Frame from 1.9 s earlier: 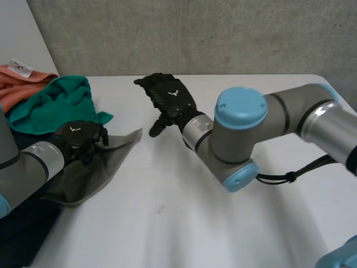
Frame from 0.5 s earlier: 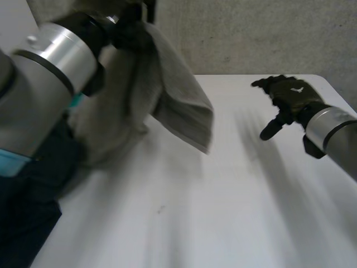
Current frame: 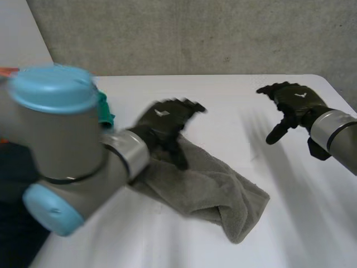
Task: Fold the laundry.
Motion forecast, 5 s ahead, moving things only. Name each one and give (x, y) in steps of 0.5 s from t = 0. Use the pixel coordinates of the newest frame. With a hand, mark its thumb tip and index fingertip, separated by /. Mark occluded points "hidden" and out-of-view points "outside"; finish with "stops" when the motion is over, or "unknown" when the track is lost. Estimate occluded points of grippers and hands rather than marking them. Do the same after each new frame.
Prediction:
grey towel: (187, 178) (186, 178) (209, 174) (233, 171) (231, 173) (238, 170) (227, 155) (215, 155) (215, 159) (216, 159) (215, 156)
left black-gloved robot hand: (184, 167)/(205, 110) (84, 187)/(96, 157) (67, 168)/(82, 138) (50, 150)/(68, 118) (124, 185)/(143, 155) (168, 192)/(185, 165) (140, 150)/(152, 128) (122, 151)/(137, 113) (127, 166)/(144, 128) (137, 169)/(149, 150) (136, 160)/(147, 143)
right black-gloved robot hand: (268, 142)/(257, 92) (216, 204)/(181, 155) (259, 180)/(234, 148) (301, 156)/(286, 141) (310, 175)/(288, 147) (314, 170)/(294, 145) (293, 123)/(279, 107) (278, 119)/(263, 83) (274, 151)/(258, 108) (268, 186)/(254, 151) (265, 183)/(254, 159)

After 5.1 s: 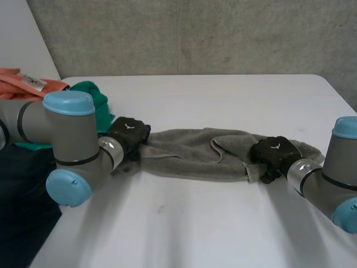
grey towel: (215, 155) (215, 155) (234, 98) (255, 103) (231, 97) (212, 82) (153, 39) (167, 93) (181, 147) (190, 155) (198, 151)
left black-gloved robot hand: (136, 158)/(146, 141) (135, 162)/(143, 146) (89, 10)/(92, 2) (131, 90)/(143, 36) (174, 118)/(191, 74) (168, 116)/(175, 92) outside outside (100, 150)/(122, 136) (104, 136)/(122, 121) (109, 120)/(123, 104)
right black-gloved robot hand: (264, 180)/(254, 159) (264, 173)/(251, 155) outside (291, 27)/(284, 8) (257, 20)/(261, 3) (277, 25)/(292, 3) outside outside (292, 142)/(284, 133) (304, 126)/(295, 116) (319, 105)/(309, 95)

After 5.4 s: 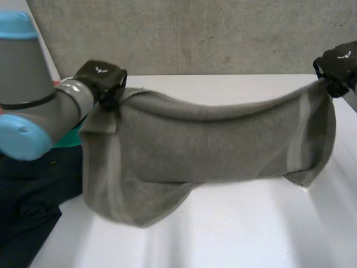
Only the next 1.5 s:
grey towel: (204, 148) (204, 76) (204, 119) (207, 131)
left black-gloved robot hand: (113, 107)/(123, 89) (109, 90)/(118, 71) (118, 155)/(131, 123) (122, 166)/(130, 139)
right black-gloved robot hand: (331, 89)/(320, 78) (329, 67)/(319, 54) (316, 133)/(307, 122) (325, 151)/(318, 140)

